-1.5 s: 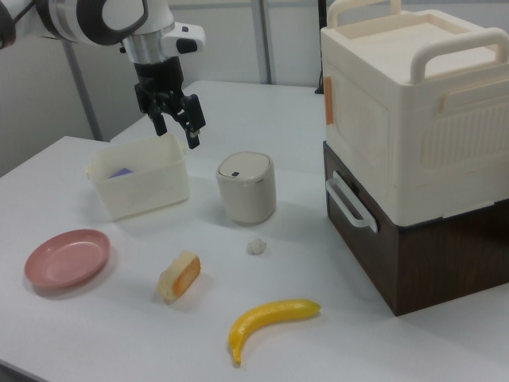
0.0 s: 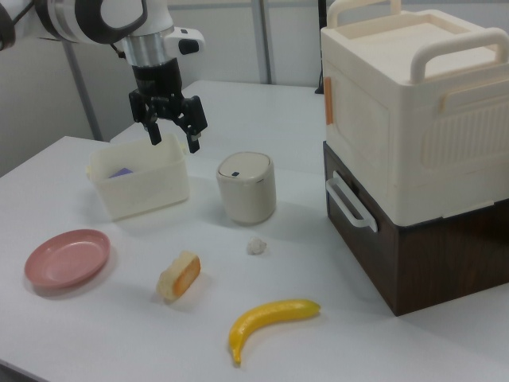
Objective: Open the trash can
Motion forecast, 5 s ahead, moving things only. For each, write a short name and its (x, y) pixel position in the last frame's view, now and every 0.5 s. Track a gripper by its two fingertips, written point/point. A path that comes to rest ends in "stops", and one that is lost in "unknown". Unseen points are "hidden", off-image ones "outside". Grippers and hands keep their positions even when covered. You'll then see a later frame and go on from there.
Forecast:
gripper: (194, 151)/(159, 144) (193, 150)/(158, 143) (193, 151)/(159, 144) (194, 152)/(160, 145) (194, 151)/(160, 145) (199, 143)/(194, 143) (234, 153)/(234, 153) (241, 163)/(241, 163) (245, 177)/(245, 177) (246, 165)/(246, 165) (246, 164)/(245, 164)

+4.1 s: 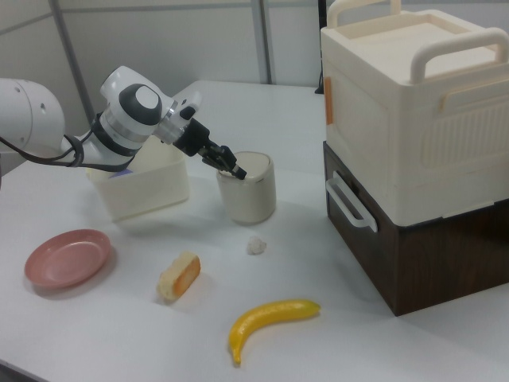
small white trash can: (247, 187) (247, 187) (247, 187) (247, 184) (248, 180) (248, 175) stops
gripper: (245, 176)/(245, 176) (246, 162)/(246, 162) (243, 165)/(243, 165) (238, 171)/(238, 171) (238, 151)/(238, 151) (252, 121)/(252, 121) (189, 157)/(188, 156) (188, 153)/(183, 152) (196, 150)/(172, 142) (195, 153)/(165, 142) (195, 154)/(165, 143)

